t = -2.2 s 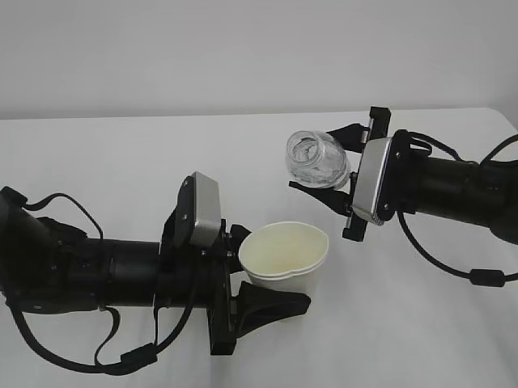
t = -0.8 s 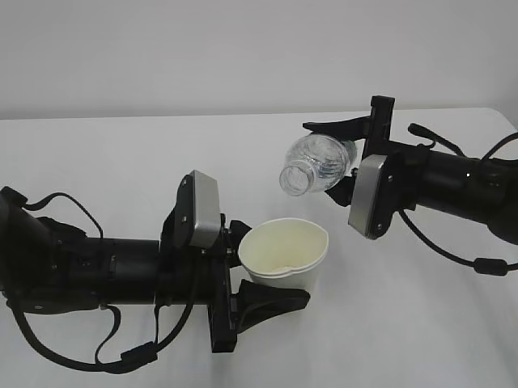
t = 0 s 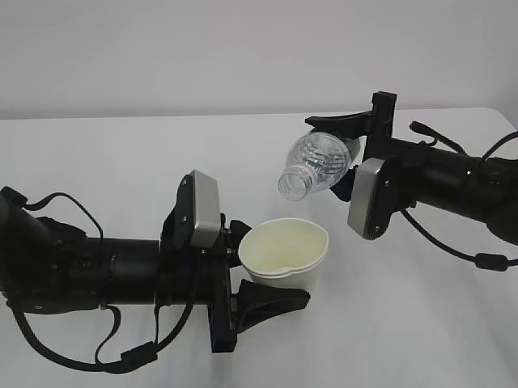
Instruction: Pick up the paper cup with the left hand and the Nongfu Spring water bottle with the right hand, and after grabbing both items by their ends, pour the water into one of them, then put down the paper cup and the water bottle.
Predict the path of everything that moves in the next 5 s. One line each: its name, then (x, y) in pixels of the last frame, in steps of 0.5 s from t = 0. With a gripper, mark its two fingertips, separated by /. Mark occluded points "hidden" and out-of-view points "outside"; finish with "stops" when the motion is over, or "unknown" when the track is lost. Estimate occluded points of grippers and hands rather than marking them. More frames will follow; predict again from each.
robot's left gripper: (289, 254)/(301, 290) (288, 250)/(300, 285) (287, 246)/(300, 280) stops

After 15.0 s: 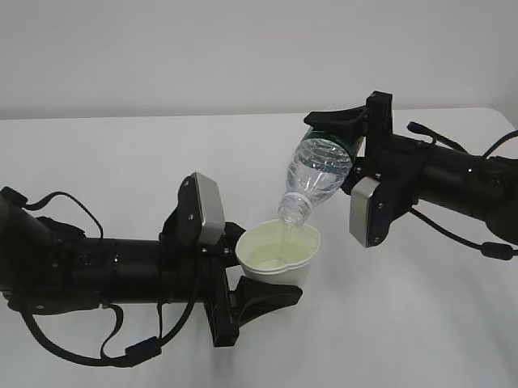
clear water bottle with green label: (324, 164) (324, 164) (324, 164) (324, 164) (324, 164) (324, 165) (323, 164) (323, 162) (323, 159) (324, 154) (328, 143)
robot's right gripper: (312, 152)/(311, 120) (311, 151)/(311, 120) (312, 151)/(311, 120) (312, 151)/(311, 120) (312, 151)/(311, 120) (312, 151)/(311, 120) (311, 152)/(311, 120) (310, 153)/(311, 120) (309, 154)/(312, 119) (308, 152)/(315, 117) (310, 148)/(321, 112)

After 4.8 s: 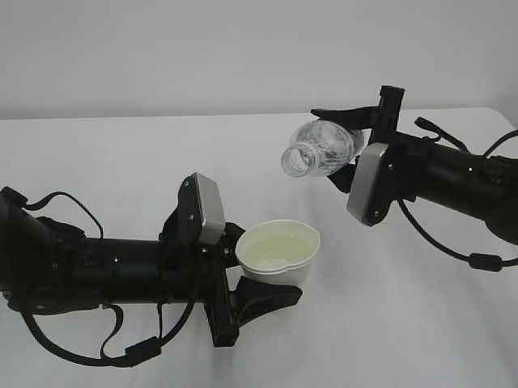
white paper cup: (278, 262) (278, 262) (278, 262) (278, 262) (278, 261) (278, 261) (278, 257) (272, 241) (257, 210) (232, 183) (196, 169)
clear water bottle with green label: (326, 147) (332, 133) (338, 120) (348, 101) (357, 89) (371, 81) (389, 77) (406, 76) (417, 74) stops
robot's left gripper: (280, 254)/(293, 286) (279, 254)/(293, 286) (279, 254)/(293, 286) (280, 254)/(293, 286) (280, 253)/(293, 285) (280, 253)/(293, 285) (280, 251)/(293, 283) (274, 238)/(290, 266) (255, 207)/(276, 227) (227, 183)/(252, 196) (198, 170)/(224, 181)
robot's right gripper: (308, 151)/(317, 115) (311, 144)/(325, 109) (313, 138)/(331, 105) (320, 127)/(343, 99) (324, 119)/(349, 98) (337, 107)/(364, 90) (354, 104)/(383, 92) (375, 104)/(407, 94) (384, 103)/(416, 93) (384, 107)/(415, 98) (384, 108)/(415, 98)

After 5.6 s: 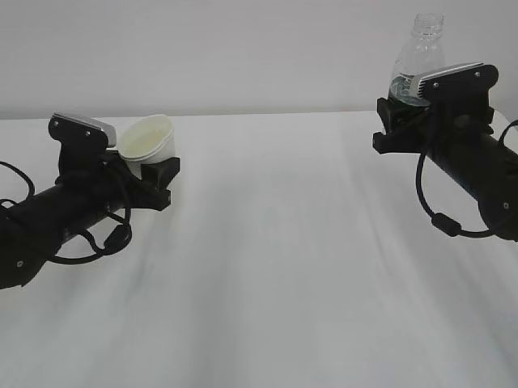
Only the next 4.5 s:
white paper cup: (151, 150) (110, 143) (80, 138) (69, 143) (70, 159) (73, 172) (74, 176) (75, 179) stops
robot's left gripper: (143, 156)/(169, 163) (100, 149)/(127, 154) (71, 146)/(99, 149) (58, 145)/(86, 148) (62, 165)/(90, 167) (64, 176)/(92, 178) (66, 184)/(93, 186) (62, 182)/(100, 185) (59, 187)/(100, 190) (43, 200)/(86, 203)
robot's right gripper: (384, 108)/(415, 98) (384, 109)/(416, 100) (384, 110)/(416, 101) (384, 115)/(415, 105) stops

